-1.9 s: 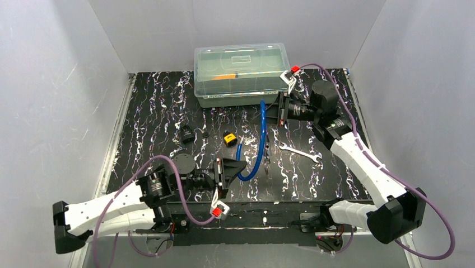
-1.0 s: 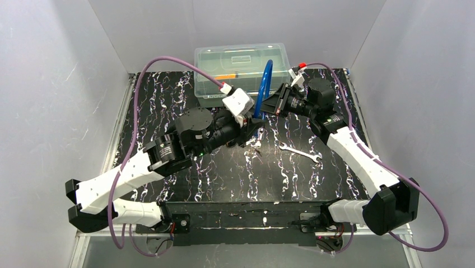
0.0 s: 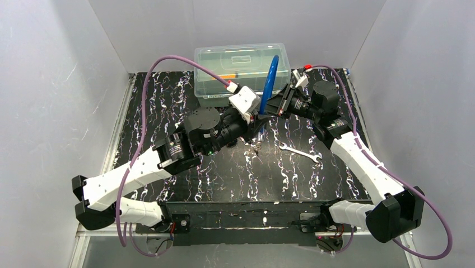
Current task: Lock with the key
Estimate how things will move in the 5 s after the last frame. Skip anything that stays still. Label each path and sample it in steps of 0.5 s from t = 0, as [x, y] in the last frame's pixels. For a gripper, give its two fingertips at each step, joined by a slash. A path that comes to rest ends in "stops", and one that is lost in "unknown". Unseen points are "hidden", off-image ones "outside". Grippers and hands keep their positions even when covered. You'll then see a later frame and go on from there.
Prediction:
blue cable lock: [268, 95] [268, 95] [276, 102] [270, 104] [269, 99] [267, 94] [271, 90] [275, 86] [278, 84] [278, 82] [276, 79]
small silver keys: [257, 147] [254, 147] [252, 152] [249, 151] [251, 145] [253, 140] hidden hidden hidden hidden [258, 128]
robot's left gripper: [269, 116]/[270, 117] [267, 114]/[268, 116] [274, 127]/[274, 128] [266, 127]/[267, 128] [265, 124]/[266, 126] [255, 111]/[260, 120] [243, 118]/[254, 132] [247, 125]/[255, 136] [258, 126]/[264, 138] [257, 129]/[259, 132] [258, 128]/[258, 129]
robot's right gripper: [257, 105]/[258, 106] [257, 105]/[258, 106] [257, 113]/[258, 115] [255, 110]/[256, 111] [256, 108]/[257, 110] [260, 105]/[260, 107] [261, 97]/[261, 99] [263, 95]/[263, 97] [264, 94]/[264, 96] [264, 93]/[265, 95] [265, 90]/[266, 92]

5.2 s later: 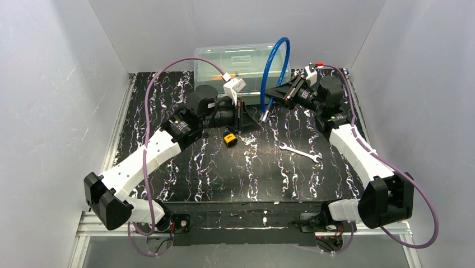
robot's left gripper: [260, 130]/[261, 131] [258, 130]/[258, 131] [259, 133]/[259, 133] [258, 101]/[268, 118] [276, 109]/[277, 111] [276, 106]/[277, 108] [273, 106]/[273, 107] [272, 106]/[272, 108] [249, 111]/[256, 121] [256, 117]/[262, 125] [261, 122]/[261, 122]
robot's right gripper: [265, 91]/[266, 92] [266, 89]/[267, 91] [267, 90]/[267, 92] [270, 92]/[270, 93] [267, 96]/[267, 98] [262, 95]/[265, 104] [260, 100]/[262, 109] [260, 104]/[260, 105] [266, 90]/[267, 92] [267, 93]/[268, 95] [267, 94]/[268, 96]

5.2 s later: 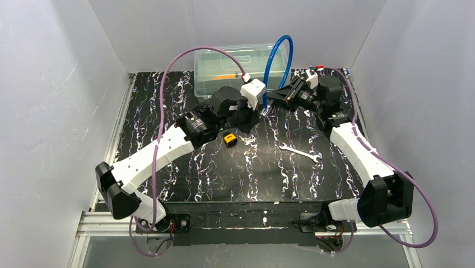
blue cable lock: [278, 75] [278, 77] [286, 68] [282, 80] [275, 119] [290, 132] [306, 126] [306, 134] [300, 144] [289, 136] [281, 129]
small silver keys: [258, 122] [260, 124] [260, 138] [248, 134] [226, 117] [217, 113] [217, 113] [218, 113] [219, 113] [220, 114] [222, 115]
silver wrench: [301, 153] [301, 153] [301, 153] [301, 153] [301, 153] [301, 153] [301, 153] [300, 159] [298, 172] [297, 178] [297, 178]
robot's left gripper: [261, 123]/[261, 123] [262, 128]/[262, 128] [259, 148]/[259, 148] [246, 139]/[246, 139] [223, 122]/[223, 122] [218, 119]/[218, 119] [217, 119]/[217, 119] [218, 120]/[218, 120] [219, 120]/[219, 120] stops
robot's right gripper: [268, 93]/[268, 95] [269, 94]/[270, 96] [280, 81]/[281, 83] [284, 95]/[286, 96] [291, 131]/[293, 131] [308, 135]/[310, 134] [327, 118]/[329, 116] [323, 131]/[325, 129] [314, 143]/[316, 141] [307, 123]/[309, 122] [298, 136]/[300, 135]

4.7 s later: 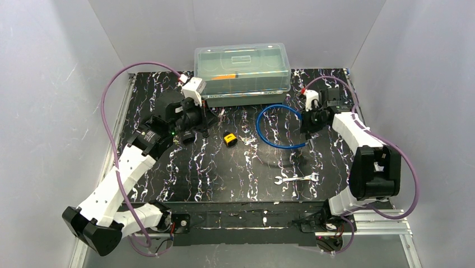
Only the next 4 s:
small silver keys: [221, 114] [224, 116] [240, 120] [278, 123] hidden hidden [278, 143] stops
robot's left gripper: [220, 121]/[220, 121] [223, 122]/[223, 122] [235, 127]/[235, 127] [277, 123]/[277, 123] [285, 138]/[285, 138] [281, 138]/[284, 143] [261, 117]/[273, 132] [177, 110]/[195, 117] [157, 144]/[177, 147]
robot's right gripper: [301, 131]/[303, 130] [298, 138]/[300, 138] [292, 137]/[304, 137] [318, 118]/[334, 124] [323, 115]/[335, 126] [322, 114]/[334, 124] [321, 115]/[334, 123] [294, 129]/[310, 127] [294, 145]/[310, 141]

